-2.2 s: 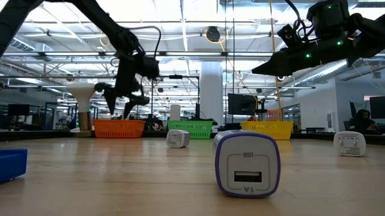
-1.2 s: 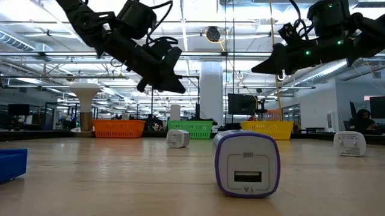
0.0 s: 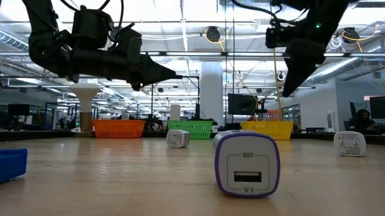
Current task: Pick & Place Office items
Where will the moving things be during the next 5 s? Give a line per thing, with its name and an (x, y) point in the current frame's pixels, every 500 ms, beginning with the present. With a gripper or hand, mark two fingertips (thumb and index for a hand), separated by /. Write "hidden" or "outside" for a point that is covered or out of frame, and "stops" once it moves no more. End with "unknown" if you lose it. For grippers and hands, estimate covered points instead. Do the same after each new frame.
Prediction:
small light green box: hidden hidden hidden hidden (219, 120) (211, 125) (204, 131) (198, 135) stops
robot's left gripper: (175, 74)/(176, 73) (175, 74)/(176, 73) (175, 74)/(176, 73) (175, 74)/(176, 73) (175, 74)/(176, 73) (175, 78)/(175, 77) (175, 78)/(175, 77) (175, 77)/(175, 77) (180, 76)/(181, 75) (188, 87)/(189, 86) (191, 104)/(196, 102)
robot's right gripper: (284, 97)/(285, 97) (267, 117)/(257, 113) (258, 140)/(243, 135) (253, 140)/(244, 136) (211, 118)/(211, 117) (187, 126)/(190, 126) (188, 131)/(191, 131) (193, 90)/(197, 92) (226, 87)/(226, 87) (244, 89)/(245, 89) (250, 91)/(250, 91)

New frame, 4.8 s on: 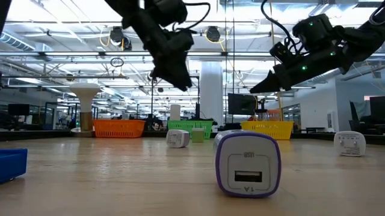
small light green box: (198, 135) (198, 135) (198, 135) (198, 135) (198, 135) (197, 94) hidden hidden hidden hidden hidden
human hand: outside outside outside outside outside outside outside outside (63, 119)/(87, 134) (90, 127)/(88, 145) (97, 113)/(87, 136)
robot's left gripper: (187, 91)/(192, 88) (199, 115)/(202, 115) (202, 121)/(202, 122) (200, 135)/(199, 137) (199, 138)/(199, 139) (197, 98)/(202, 96) (195, 114)/(198, 114) (191, 121)/(192, 121) (191, 130)/(192, 131) stops

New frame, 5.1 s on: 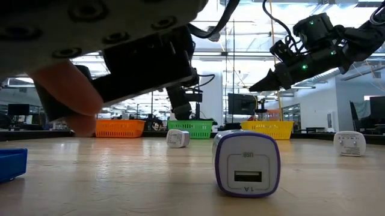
human hand: (97, 109)/(87, 133) (90, 92)/(81, 114) (91, 67)/(81, 95) (64, 46)/(58, 80) (36, 37)/(24, 41) (49, 48)/(33, 53) (27, 51)/(24, 74) (13, 42)/(19, 82) (24, 13)/(25, 59) outside outside
robot's left gripper: (189, 130)/(190, 132) (187, 129)/(188, 132) (188, 123)/(190, 125) (184, 125)/(184, 127) (186, 119)/(188, 119) (195, 118)/(195, 118) (194, 122)/(194, 122) (189, 125)/(189, 125) (191, 113)/(191, 113) (208, 101)/(208, 101) (220, 104)/(220, 104)
robot's right gripper: (249, 89)/(249, 89) (249, 89)/(249, 89) (249, 89)/(249, 89) (248, 87)/(248, 87) (248, 87)/(248, 87) (248, 87)/(248, 87) (247, 86)/(247, 86) (247, 86)/(247, 86) (247, 86)/(247, 86) (252, 98)/(252, 98) (261, 103)/(261, 103)

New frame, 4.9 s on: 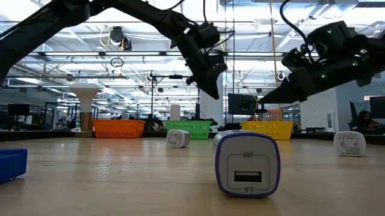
robot's left gripper: (219, 99)/(219, 99) (212, 92)/(213, 92) (174, 87)/(174, 87) (171, 82)/(171, 82) (174, 67)/(175, 66) (172, 72)/(173, 72) (173, 72)/(173, 71) (173, 72)/(173, 71) (172, 79)/(173, 78) (162, 82)/(162, 82) (144, 81)/(145, 81)
robot's right gripper: (259, 101)/(259, 101) (268, 113)/(268, 113) (267, 111)/(267, 111) (255, 100)/(255, 100) (266, 98)/(266, 98) (253, 101)/(256, 102) (246, 135)/(262, 137) (241, 139)/(258, 141) (245, 149)/(259, 150) (214, 126)/(224, 128) (170, 133)/(179, 139)

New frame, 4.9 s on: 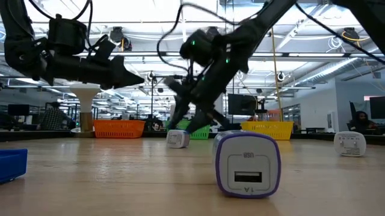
small flat blue box: (176, 135) (165, 139) (165, 139) (165, 139) (165, 139) (165, 139) (165, 139) (157, 139) (152, 139) stops
robot's left gripper: (145, 80)/(145, 80) (144, 82)/(145, 82) (147, 80)/(148, 79) (163, 94)/(164, 93) (163, 98)/(171, 94) (156, 124)/(178, 122) (155, 131)/(176, 129) (142, 137)/(163, 138) (139, 113)/(158, 113) (143, 130)/(164, 130) (142, 138)/(157, 140)
robot's right gripper: (172, 130)/(181, 136) (161, 125)/(175, 135) (187, 102)/(193, 106) (234, 104)/(234, 105) (256, 100)/(256, 100) (256, 92)/(255, 92) stops

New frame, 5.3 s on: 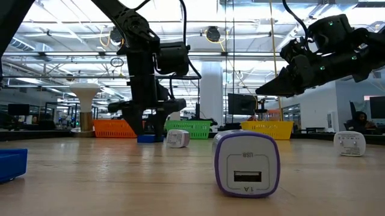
small flat blue box: (150, 139) (143, 118) (132, 109) (129, 119) hidden hidden hidden hidden hidden hidden hidden
robot's left gripper: (141, 141)/(156, 142) (139, 120)/(149, 120) (130, 111)/(139, 110) (128, 120)/(137, 119) (129, 127)/(138, 127) (131, 131)/(139, 131) (129, 128)/(142, 128) (143, 110)/(149, 109) (198, 81)/(198, 81) (196, 70)/(196, 69) (191, 69)/(191, 68)
robot's right gripper: (255, 91)/(255, 91) (255, 91)/(255, 91) (255, 91)/(255, 91) (255, 90)/(255, 90) (255, 91)/(255, 91) (255, 91)/(255, 91) (255, 91)/(255, 91) (255, 90)/(255, 90) (254, 88)/(254, 88) (254, 88)/(254, 88) (257, 81)/(257, 81)

